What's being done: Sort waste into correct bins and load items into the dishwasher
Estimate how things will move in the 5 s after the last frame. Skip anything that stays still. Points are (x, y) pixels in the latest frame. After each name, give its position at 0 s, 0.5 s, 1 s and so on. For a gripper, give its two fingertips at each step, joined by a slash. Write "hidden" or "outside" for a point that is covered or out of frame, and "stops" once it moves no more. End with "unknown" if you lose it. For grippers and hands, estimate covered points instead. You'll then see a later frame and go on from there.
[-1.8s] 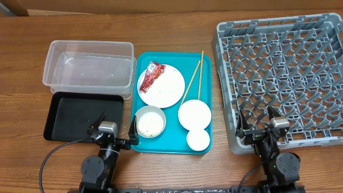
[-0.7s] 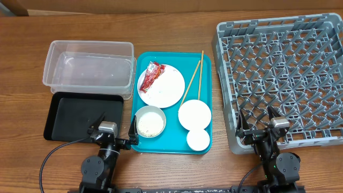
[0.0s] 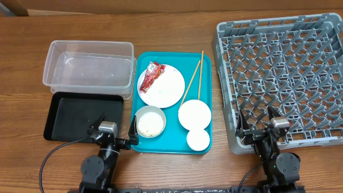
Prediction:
small white cup: (198, 139) (198, 139) (198, 139) (198, 139) (198, 139) (198, 139) (198, 139) (198, 139) (192, 118) (189, 103) (187, 101)
robot's left gripper: (107, 113)/(134, 116) (107, 113)/(134, 117) (107, 113)/(134, 116) (108, 112)/(135, 117) (121, 109)/(148, 123) (133, 94)/(157, 107) (175, 121)/(195, 130) (180, 131)/(195, 136) (185, 125)/(185, 125) (184, 100)/(184, 100) (185, 101)/(185, 101)
robot's right gripper: (240, 111)/(268, 107) (240, 111)/(268, 107) (240, 111)/(268, 107) (240, 111)/(268, 107) (237, 111)/(263, 105) (244, 111)/(272, 106) (239, 98)/(267, 100) (239, 99)/(266, 103) (238, 100)/(264, 104) (210, 96)/(225, 88) (185, 108)/(189, 97)

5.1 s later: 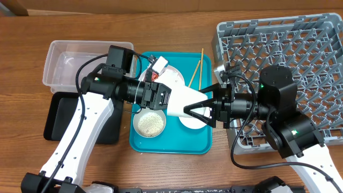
small white cup: (186, 101) (225, 95) (240, 111) (255, 126) (259, 130) stops
grey-white bowl: (150, 122) (150, 122) (150, 122) (150, 122) (150, 122) hidden hidden (108, 106) (102, 102) (98, 101) (100, 106)
white rice: (150, 124) (150, 124) (150, 124) (150, 124) (150, 124) hidden hidden (100, 115) (99, 119) (98, 121) (98, 121)
robot's left gripper: (185, 101)/(185, 101) (172, 105)/(185, 105) (165, 104)/(182, 105) (160, 110)/(179, 111) (157, 117)/(174, 120) (164, 126)/(164, 126) (154, 115)/(155, 115) (115, 100)/(115, 100) (98, 94)/(98, 94) (92, 96)/(92, 96) (93, 99)/(93, 99)
robot's right gripper: (185, 108)/(189, 97) (226, 101)/(237, 100) (256, 123)/(272, 132) (247, 113)/(270, 126) (245, 105)/(265, 114) (234, 104)/(252, 107) stops

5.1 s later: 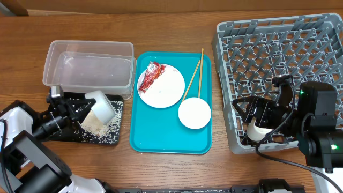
grey-white bowl: (101, 107) (150, 84) (212, 56) (191, 94) (155, 118) (160, 124) (157, 124) stops
crumpled white napkin: (166, 83) (166, 83) (166, 83) hidden (166, 83) hidden hidden hidden (135, 55) (86, 75) (89, 75)
red wrapper: (152, 76) (152, 76) hidden (152, 76) (152, 76) (152, 76) (152, 76) (152, 76) (153, 76) (152, 77) (148, 83)
robot's left gripper: (95, 100)/(95, 100) (150, 86)/(150, 86) (212, 58)/(212, 58) (194, 90)/(194, 90) (170, 118)/(170, 118) (158, 99)/(179, 103) (157, 83)/(174, 87) (164, 87)/(164, 87) (111, 58)/(114, 58) (142, 60)/(157, 63) (150, 84)/(150, 85)

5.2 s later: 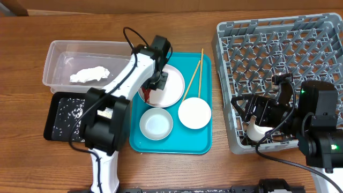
red wrapper: (146, 86) (146, 86) (146, 86) (149, 90) hidden (105, 81) stops
robot's left gripper: (154, 84)/(154, 84) (121, 58)/(122, 58) (151, 84)/(165, 86) (151, 97)/(151, 97) (141, 66)/(141, 66) (115, 76)/(130, 72) (159, 87)/(174, 88) (157, 105)/(170, 106) (118, 103)/(153, 105) (97, 108)/(133, 108) (86, 100)/(120, 101)

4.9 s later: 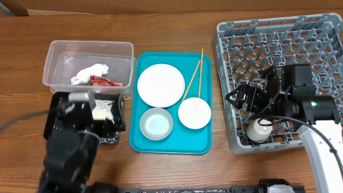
pale pink bowl: (195, 113) (195, 113) (195, 113) (195, 113) (195, 113) (193, 114) (205, 109) (238, 93) (270, 78) (284, 72) (272, 78)
robot's left gripper: (84, 96)/(119, 96) (106, 112)/(135, 118) (112, 112)/(139, 119) stops
robot's right gripper: (227, 98)/(248, 106) (227, 98)/(248, 106) (227, 98)/(248, 106) (228, 91)/(249, 100) (195, 110)/(218, 111) (200, 114)/(212, 115) (213, 105)/(213, 105) (291, 73)/(291, 73) (311, 81)/(311, 81) (291, 80)/(294, 81) (227, 81)/(246, 81)

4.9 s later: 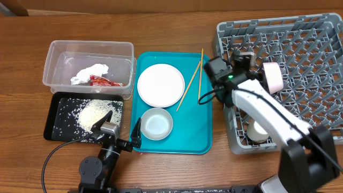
grey-white bowl: (156, 124) (156, 124) (161, 126) (247, 91) (329, 58) (317, 70) (296, 71) (286, 79) stops
pale pink bowl: (273, 77) (267, 79) stops
robot's right gripper: (246, 81)/(264, 81) (175, 106)/(190, 104) (175, 127)/(176, 127) (248, 70)/(248, 70) (334, 77)/(334, 77) (322, 82)/(322, 82) (296, 83)/(305, 84) (221, 69)/(239, 71) (194, 81)/(207, 82) (202, 87)/(205, 87) (206, 80)/(206, 80)

